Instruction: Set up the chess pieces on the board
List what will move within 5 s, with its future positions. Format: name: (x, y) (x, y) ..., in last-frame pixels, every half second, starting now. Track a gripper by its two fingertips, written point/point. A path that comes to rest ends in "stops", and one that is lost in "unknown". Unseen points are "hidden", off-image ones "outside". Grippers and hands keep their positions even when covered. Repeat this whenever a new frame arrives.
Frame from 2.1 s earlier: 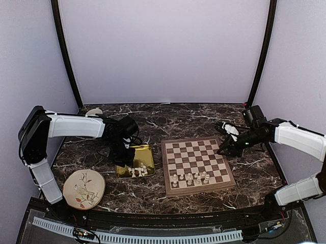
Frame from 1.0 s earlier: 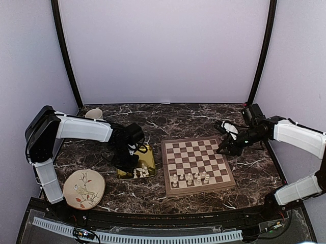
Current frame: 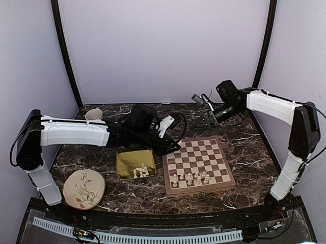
white chess rook: (179, 143) (181, 145) (182, 145) (184, 145) (211, 151) (218, 175) (217, 176) (219, 177) stops
robot's left gripper: (177, 146)/(179, 148) (179, 148)/(181, 150) (180, 147)/(182, 149) (175, 145)/(181, 151) (164, 141)/(171, 147) (161, 138)/(169, 142) (160, 138)/(168, 142) (160, 141)/(168, 145) (160, 142)/(168, 146) (158, 143)/(166, 148) (130, 147)/(138, 149)
robot's right gripper: (191, 130)/(193, 128) (181, 141)/(182, 140) (181, 142)/(181, 142) (185, 138)/(186, 138) (212, 146)/(212, 145) (219, 172)/(219, 170) (217, 173)/(217, 172) (219, 175)/(219, 174) (219, 176)/(219, 174) (218, 177)/(219, 169) (216, 151)/(219, 142)

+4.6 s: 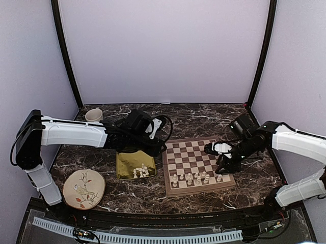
white chess pawn: (143, 166) (143, 166) (143, 166) (143, 166) (143, 166) (143, 166) (151, 158) (172, 155) (184, 160) (184, 164) (183, 168)
robot's left gripper: (157, 144)/(165, 148) (127, 151)/(135, 152) (127, 172)/(135, 172) (130, 174)/(137, 174) (141, 160)/(147, 161) (140, 164)/(144, 165) (147, 157)/(149, 158) (173, 150)/(174, 151) (184, 157)/(186, 159) (184, 159)/(187, 161) (169, 150)/(174, 153)
robot's right gripper: (216, 173)/(217, 164) (216, 151)/(220, 142) (216, 154)/(219, 147) (216, 155)/(219, 148) (216, 156)/(219, 149) (215, 158)/(218, 151) (215, 158)/(218, 151) (216, 157)/(219, 151) (220, 152)/(224, 145) (222, 137)/(234, 126) (209, 151)/(210, 143)

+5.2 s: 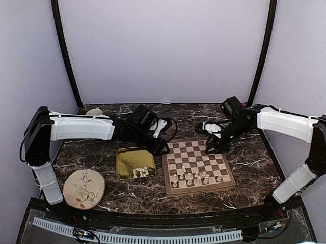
white chess pawn: (184, 169) (184, 169) (185, 169) (185, 170) (185, 171) (185, 171) hidden (190, 144) (192, 140) (195, 136) (196, 135)
robot's left gripper: (163, 149)/(169, 152) (178, 155)/(181, 162) (183, 159)/(184, 167) (188, 163)/(187, 170) (186, 166)/(185, 173) (186, 167)/(185, 173) (183, 167)/(183, 170) (185, 152)/(185, 154) (192, 133)/(193, 136) stops
robot's right gripper: (206, 153)/(207, 145) (208, 154)/(209, 147) (210, 158)/(211, 151) (211, 159)/(212, 152) (211, 160)/(212, 153) (211, 160)/(212, 153) (211, 160)/(212, 154) (209, 124)/(212, 120) (200, 131)/(201, 132) (197, 132)/(197, 134) (196, 133)/(196, 135)

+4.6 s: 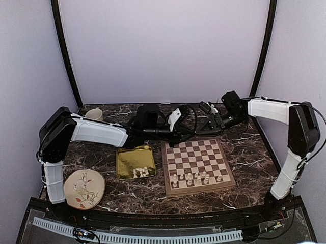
white chess pawn: (196, 135) (197, 135) (198, 135) (205, 136) (209, 157) (210, 168) (211, 173) stops
robot's left gripper: (193, 132)/(194, 135) (194, 133)/(195, 135) (192, 131)/(195, 137) (171, 127)/(184, 138) (157, 129)/(172, 137) (148, 116)/(165, 119) (150, 124)/(163, 126) (152, 123)/(164, 126) (152, 125)/(164, 127) (153, 126)/(164, 128) (149, 134)/(160, 136)
robot's right gripper: (197, 133)/(197, 135) (195, 132)/(195, 134) (195, 133)/(195, 134) (207, 135)/(208, 135) (211, 156)/(211, 155) (211, 168)/(212, 167) (212, 172)/(212, 170) (212, 174)/(212, 171) stops

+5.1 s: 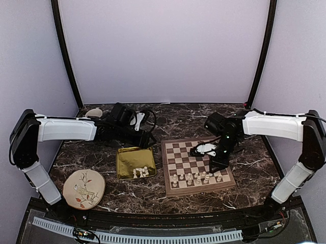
white chess knight: (135, 174) hidden hidden hidden hidden hidden (174, 144) (181, 144) (186, 145) (195, 150) (209, 162)
robot's left gripper: (145, 139)/(156, 142) (128, 160)/(139, 163) (131, 172)/(139, 173) (132, 176)/(137, 176) (131, 173)/(134, 174) (152, 153)/(154, 154) (178, 146)/(179, 148) (183, 143)/(184, 145) (181, 140)/(185, 145) (171, 148)/(177, 156) (169, 148)/(175, 155)
robot's right gripper: (211, 172)/(212, 167) (215, 159)/(216, 154) (214, 159)/(215, 154) (214, 163)/(215, 158) (212, 159)/(213, 155) (198, 131)/(200, 126) (187, 135)/(189, 134) (182, 139)/(183, 139) (182, 140)/(183, 140) (196, 147)/(197, 146) (214, 161)/(214, 159)

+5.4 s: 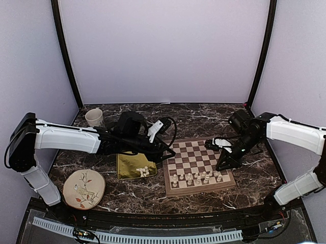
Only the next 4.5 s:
white chess knight: (216, 173) (213, 177) stops
robot's left gripper: (168, 148)/(174, 155) (168, 148)/(174, 155) (168, 149)/(174, 156) (168, 150)/(174, 156) (146, 156)/(155, 161) (126, 168)/(136, 168) (115, 164)/(125, 161) (116, 168)/(125, 165) (119, 169)/(128, 166) (123, 168)/(132, 165)
robot's right gripper: (217, 170)/(217, 168) (213, 175)/(213, 173) (212, 177)/(212, 175) (212, 179)/(212, 175) (210, 166)/(211, 161) (195, 141)/(197, 135) (156, 164)/(158, 159) (147, 169)/(148, 164) (147, 171)/(148, 168) (146, 169)/(147, 167)

